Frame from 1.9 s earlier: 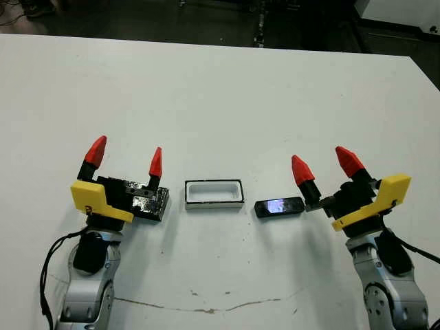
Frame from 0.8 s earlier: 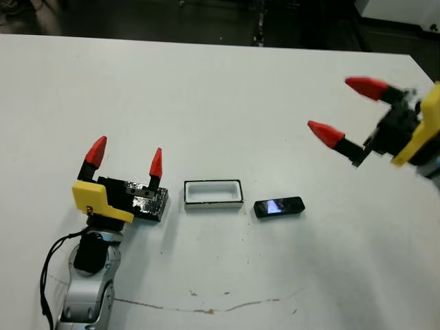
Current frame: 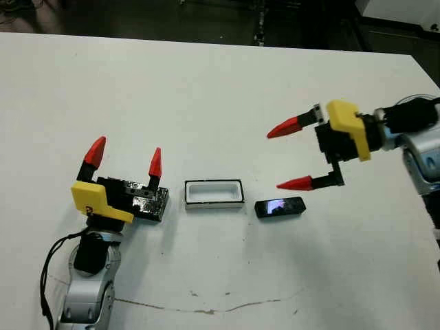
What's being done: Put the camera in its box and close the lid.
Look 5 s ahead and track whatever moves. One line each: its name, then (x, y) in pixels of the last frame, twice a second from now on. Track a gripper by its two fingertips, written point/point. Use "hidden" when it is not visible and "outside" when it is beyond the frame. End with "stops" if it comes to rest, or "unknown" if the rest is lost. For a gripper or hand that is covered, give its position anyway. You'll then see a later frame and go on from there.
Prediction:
small black camera: (280, 207) (280, 207) (280, 207) (280, 207) (280, 207) (279, 204) (277, 187) (271, 164) (249, 150) (223, 165) (214, 174)
left gripper: (104, 137)/(159, 148) (104, 137)/(159, 148) (104, 136)/(159, 147) (104, 136)/(159, 147) (103, 136)/(158, 147) (103, 136)/(158, 146) (103, 136)/(158, 146) (102, 136)/(157, 146) (102, 136)/(157, 146) (99, 134)/(155, 145) (96, 134)/(152, 144)
right gripper: (276, 186)/(267, 136) (276, 205)/(263, 158) (278, 213)/(263, 168) (275, 215)/(262, 178) (272, 217)/(261, 188) (269, 215)/(261, 193) (265, 194)/(263, 177) (257, 167)/(261, 152) (234, 150)/(242, 137) (208, 166)/(214, 152) (199, 178)/(204, 163)

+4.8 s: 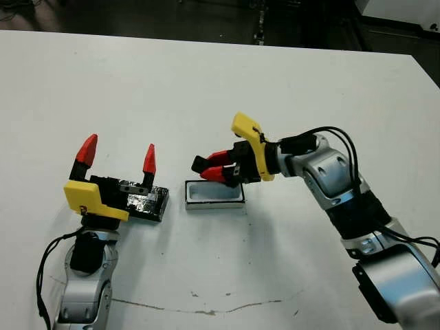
small black camera: (215, 171) (213, 178) (211, 184) (211, 188) (213, 189) stops
right gripper: (200, 175)/(205, 160) (198, 182)/(202, 167) (196, 190)/(199, 174) (196, 195)/(197, 179) (199, 197)/(198, 180) (204, 198)/(203, 181) (211, 197)/(209, 179) (221, 189)/(220, 165) (232, 175)/(234, 143) (244, 162)/(247, 120) (282, 163)/(293, 141)

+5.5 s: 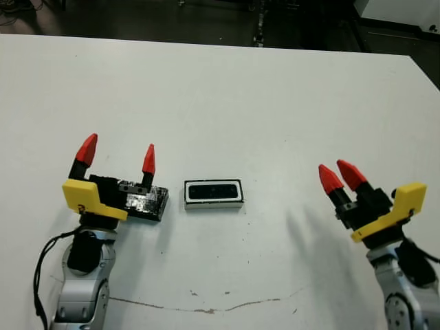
glossy black box lid: (133, 199) (133, 199) (133, 199) (133, 199) (133, 199) (133, 199) (133, 199) (133, 199) (134, 197) (135, 196) (137, 189)
left gripper: (96, 133)/(152, 144) (108, 114)/(139, 150) (129, 125)/(123, 178) (139, 157)/(116, 204) (145, 163)/(120, 209) (149, 167)/(124, 213) (152, 172)/(129, 217) (153, 176)/(132, 218) (151, 178)/(134, 216) (149, 180)/(136, 214) (148, 175)/(141, 206)
right gripper: (320, 165)/(338, 161) (321, 168)/(328, 166) (320, 169)/(323, 167) (319, 170)/(322, 169) (318, 171)/(322, 169) stops

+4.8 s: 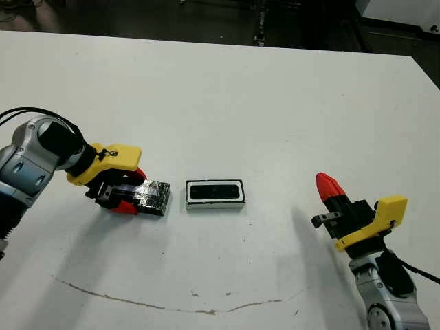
glossy black box lid: (135, 195) (140, 180) (144, 165) (155, 165) (175, 179) (184, 187) (189, 188) (196, 188) (203, 188) (209, 189) (215, 190)
left gripper: (147, 181)/(137, 213) (149, 166)/(146, 196) (150, 151)/(155, 178) (159, 150)/(166, 178) (181, 164)/(186, 191) (191, 173)/(195, 199) (195, 174)/(200, 200) (203, 172)/(208, 198) (209, 172)/(216, 198) (215, 174)/(221, 201) (222, 175)/(227, 202)

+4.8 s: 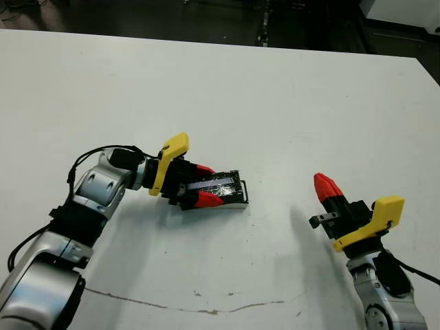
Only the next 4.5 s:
left gripper: (218, 175)/(223, 202) (227, 175)/(232, 203) (228, 175)/(232, 203) (228, 174)/(231, 205) (226, 171)/(229, 207) (225, 169)/(228, 209) (196, 167)/(201, 208) (148, 165)/(158, 205) (117, 136)/(147, 158) (113, 137)/(139, 143)

